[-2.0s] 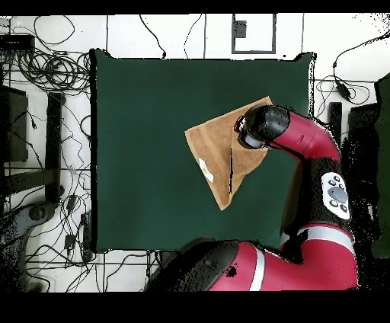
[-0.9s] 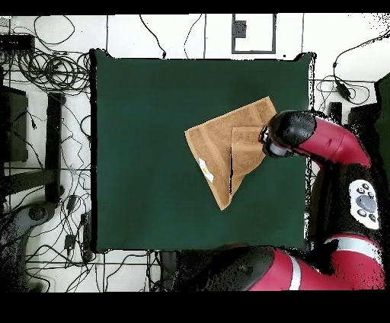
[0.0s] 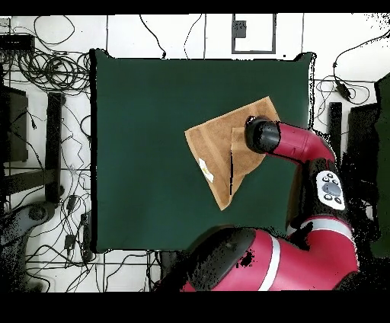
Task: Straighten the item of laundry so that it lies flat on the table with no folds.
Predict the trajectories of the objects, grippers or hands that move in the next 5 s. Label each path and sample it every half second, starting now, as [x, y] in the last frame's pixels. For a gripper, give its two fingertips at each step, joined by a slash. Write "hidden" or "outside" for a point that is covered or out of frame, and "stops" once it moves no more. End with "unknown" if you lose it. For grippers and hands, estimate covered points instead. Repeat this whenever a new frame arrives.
tan towel: [232, 146] [232, 146] [228, 152] [222, 162] [219, 166] [220, 166] [223, 165] [226, 164] stops
gripper: [265, 123]/[265, 123] [264, 125]/[264, 125] [258, 137]/[258, 137] [249, 155]/[249, 155] [245, 162]/[245, 162] [243, 169]/[243, 169] [243, 180]/[243, 180] [247, 181]/[247, 181] [247, 182]/[247, 182] [246, 189]/[246, 189] [247, 203]/[247, 203]

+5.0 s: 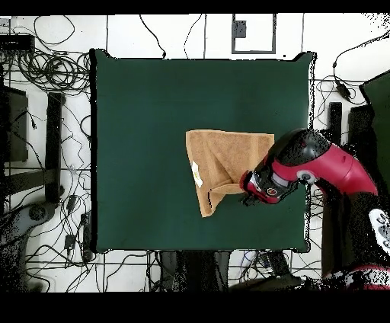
gripper: [247, 202]/[247, 202] [265, 217]/[265, 217] [289, 218]/[289, 218] [318, 163]/[323, 165] [315, 136]/[330, 141] [291, 138]/[301, 147] [281, 153]/[288, 163] [273, 158]/[280, 167] [268, 160]/[274, 169] [266, 163]/[273, 172] [265, 162]/[272, 171]

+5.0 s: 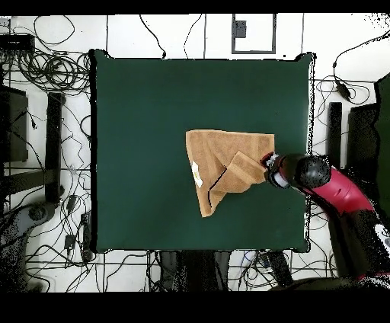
gripper: [265, 162]/[272, 171] [266, 163]/[274, 172] [267, 166]/[274, 174] [263, 173]/[271, 181] [264, 173]/[272, 182] [269, 177]/[277, 186] [272, 179]/[277, 184] [275, 176]/[275, 176] [279, 174]/[279, 174] [281, 170]/[281, 170] [283, 160]/[283, 160]

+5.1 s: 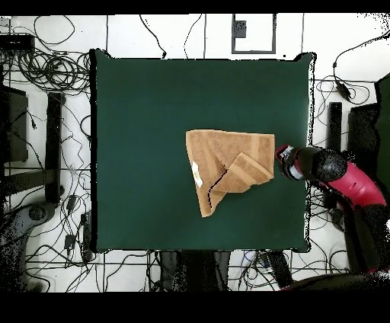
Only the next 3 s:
gripper: [282, 157]/[282, 157] [278, 157]/[278, 157] [268, 159]/[268, 159] [260, 162]/[262, 166] [255, 160]/[261, 169] [254, 161]/[259, 170] [246, 172]/[252, 181]

